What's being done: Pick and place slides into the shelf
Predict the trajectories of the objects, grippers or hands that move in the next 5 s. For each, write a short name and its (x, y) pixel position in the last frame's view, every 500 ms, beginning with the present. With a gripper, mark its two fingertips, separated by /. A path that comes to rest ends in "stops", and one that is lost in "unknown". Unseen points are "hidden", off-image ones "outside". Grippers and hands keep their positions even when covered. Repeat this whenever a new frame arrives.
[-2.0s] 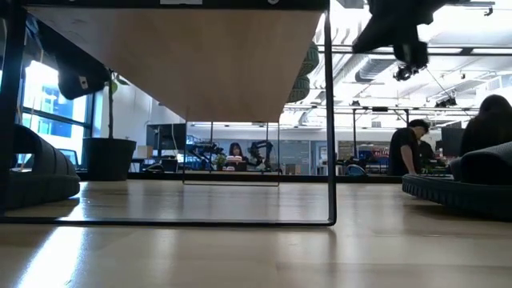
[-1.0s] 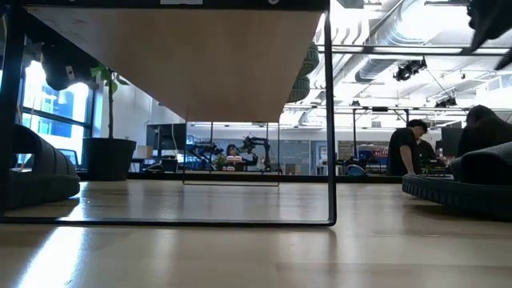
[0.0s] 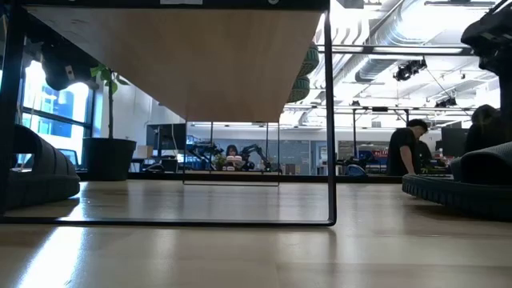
black slide sandal: (480, 175) (469, 175) (457, 170) (448, 143) (438, 132) (412, 156) (385, 156) (359, 158) (339, 160) (320, 161) (309, 165)
robot's left gripper: (94, 51)/(90, 31) (94, 51)/(90, 31) (94, 51)/(90, 31) (99, 50)/(97, 31) (128, 26)/(127, 6) (135, 24)/(135, 4) (136, 26)/(136, 6) stops
robot's right gripper: (510, 124)/outside (477, 154)/(505, 167) (463, 152)/(465, 153) (436, 108)/(436, 108) (429, 116)/(430, 116) (405, 132)/(405, 132) (378, 135)/(378, 135) (340, 143)/(340, 143) (317, 147)/(317, 147) (306, 144)/(306, 144) (295, 149)/(295, 149)

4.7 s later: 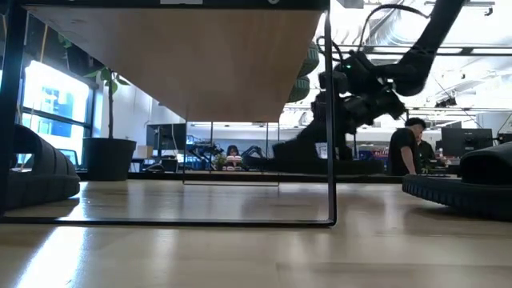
black slide sandal: (312, 162) (307, 167) (302, 173) (301, 174) (301, 174) (301, 174) (301, 174) (298, 174) (290, 174) (281, 173) (272, 174)
robot's left gripper: (137, 28)/(137, 9) (137, 28)/(137, 9) (136, 29)/(137, 10) (136, 29)/(137, 10) (136, 29)/(137, 10) (135, 29)/(136, 10) (135, 29)/(135, 10) (132, 36)/(133, 18) stops
robot's right gripper: (298, 139)/(298, 139) (294, 151)/(294, 151) (290, 146)/(293, 154) (293, 145)/(297, 157) (315, 143)/(321, 153) (365, 128)/(369, 135) (387, 164)/(387, 165) (368, 180)/(368, 180) (353, 181)/(353, 181) (351, 179)/(351, 179) (335, 165)/(335, 165)

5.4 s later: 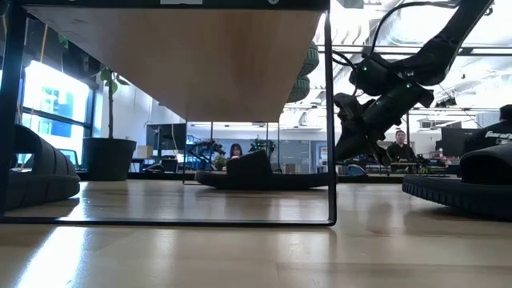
black slide sandal: (478, 184) (478, 184) (478, 184) (478, 184) (478, 184) (478, 184) (475, 181) (472, 179) (462, 136) (457, 97) (430, 124)
robot's left gripper: (134, 37)/(136, 19) (131, 33)/(131, 14) (103, 21)/outside (80, 35)/(72, 11) (81, 35)/(72, 11) (81, 35)/(72, 11) (82, 36)/(73, 12) (82, 36)/(73, 13) (81, 37)/(72, 14) (83, 37)/(75, 14) (91, 37)/(85, 14)
robot's right gripper: (330, 160)/(330, 160) (351, 115)/(351, 115) (414, 27)/(414, 27) (473, 30)/(473, 30) outside outside outside (494, 145)/(510, 156) (437, 107)/(438, 107) (433, 73)/(433, 73) (400, 113)/(400, 113)

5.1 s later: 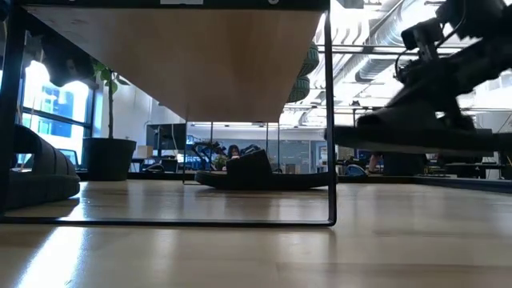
black slide sandal: (423, 133) (384, 148) (344, 163) (320, 166) (313, 168) (316, 171) (320, 174) (320, 174) (320, 174) (320, 174) (315, 174)
robot's left gripper: (92, 37)/(85, 15) (98, 42)/(94, 21) (100, 44)/(97, 23) (100, 44)/(97, 24) (100, 45)/(97, 24) (100, 45)/(97, 24) (100, 45)/(97, 25) (99, 45)/(97, 25) (100, 45)/(97, 25) (102, 47)/(101, 27) (105, 50)/(106, 30)
robot's right gripper: (388, 108)/(388, 108) (374, 140)/(374, 140) (327, 146)/(327, 146) (295, 145)/(295, 145) (288, 141)/(292, 149) (286, 137)/(294, 153) (293, 144)/(302, 159) (325, 136)/(335, 149) (394, 111)/(401, 121) (419, 153)/(419, 153) (412, 173)/(412, 173)

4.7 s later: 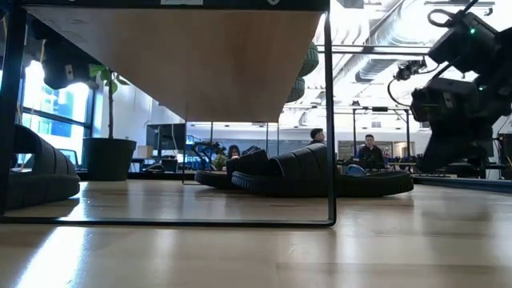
black slide sandal: (320, 174) (312, 174) (288, 175) (265, 174) (258, 174) stops
robot's left gripper: (103, 48)/(102, 28) (106, 50)/(106, 31) (105, 50)/(106, 31) (105, 50)/(106, 31) (106, 47)/(106, 28) (98, 38)/(96, 17) outside outside outside outside outside
robot's right gripper: (419, 169)/(419, 169) (403, 174)/(403, 174) (382, 177)/(382, 177) (353, 180)/(353, 180) (356, 159)/(356, 159) (358, 155)/(358, 155) (361, 158)/(361, 158) stops

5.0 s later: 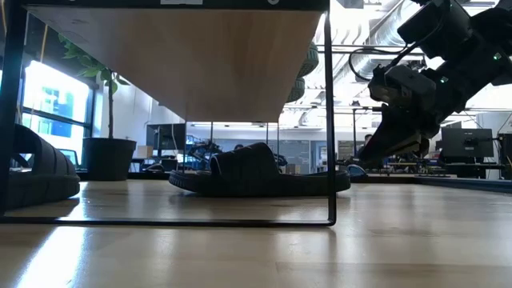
robot's right gripper: (361, 159)/(361, 159) (361, 159)/(361, 159) (361, 159)/(361, 159) (361, 159)/(361, 159) (364, 158)/(364, 158) (368, 153)/(368, 153) (368, 114)/(368, 114) (366, 21)/(366, 22) outside outside outside

